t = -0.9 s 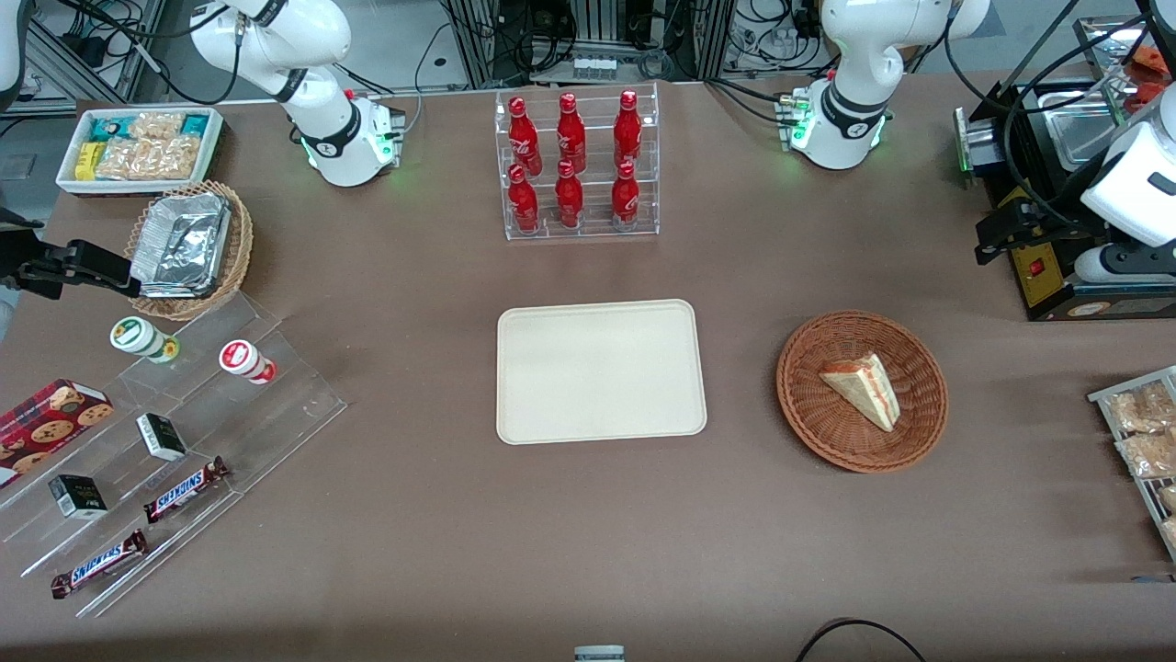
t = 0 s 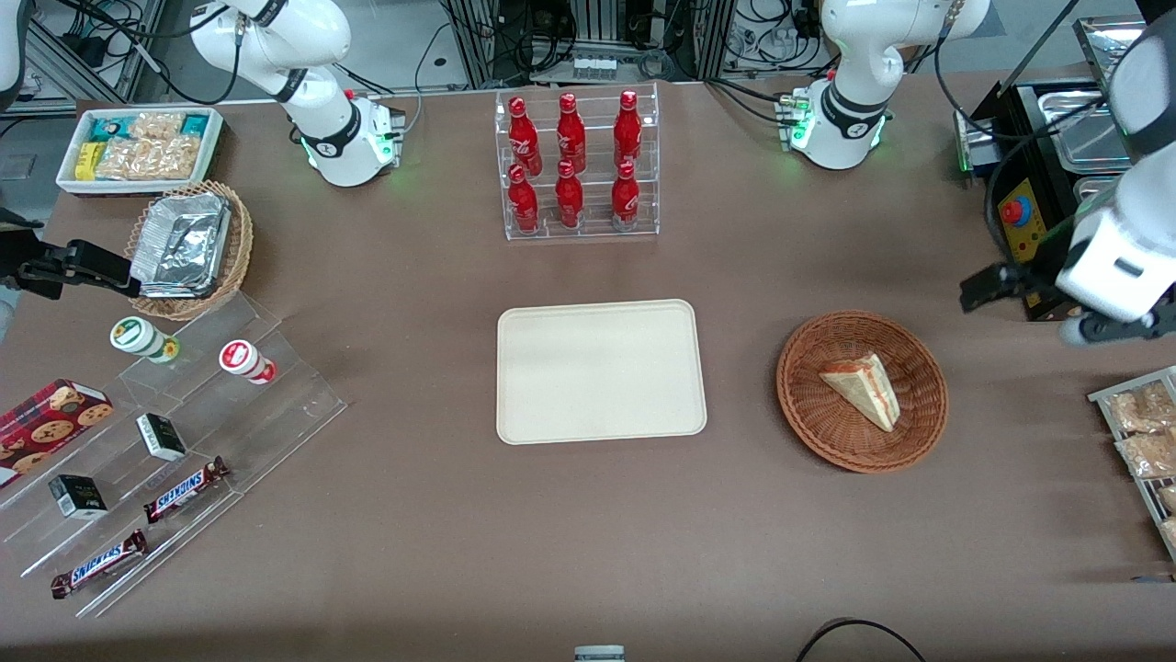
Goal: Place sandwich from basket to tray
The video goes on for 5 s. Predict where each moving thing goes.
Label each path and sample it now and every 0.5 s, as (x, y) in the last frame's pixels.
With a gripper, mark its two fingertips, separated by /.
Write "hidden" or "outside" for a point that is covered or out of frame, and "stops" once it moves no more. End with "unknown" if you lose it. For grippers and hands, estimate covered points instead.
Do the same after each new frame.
triangular sandwich: (864, 390) (864, 390) (864, 390) (864, 390) (864, 390) (863, 388) (861, 386) (852, 384) (739, 379) (645, 375) (601, 375)
gripper: (966, 303)/(1036, 293) (915, 380)/(960, 350) (872, 386)/(906, 353) (857, 390)/(890, 359) (849, 392)/(882, 360) (847, 388)/(869, 368) (871, 379)/(881, 370) (841, 364)/(851, 358) (713, 346)/(724, 342) (626, 351)/(636, 349) (594, 355)/(604, 354)

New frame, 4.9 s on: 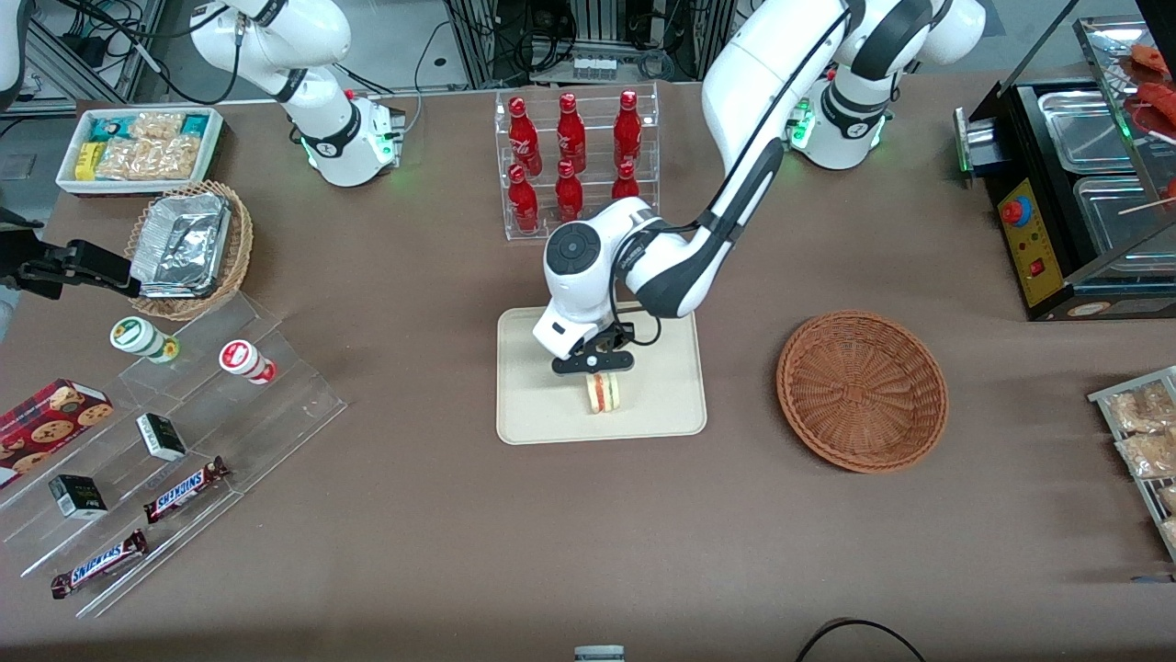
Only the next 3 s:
gripper: (594, 354)/(604, 353) (591, 354)/(604, 353) (574, 360)/(621, 355) (638, 356)/(697, 337) (789, 315)/(855, 291) (927, 272)/(1001, 259) (1005, 260)/(1084, 251)

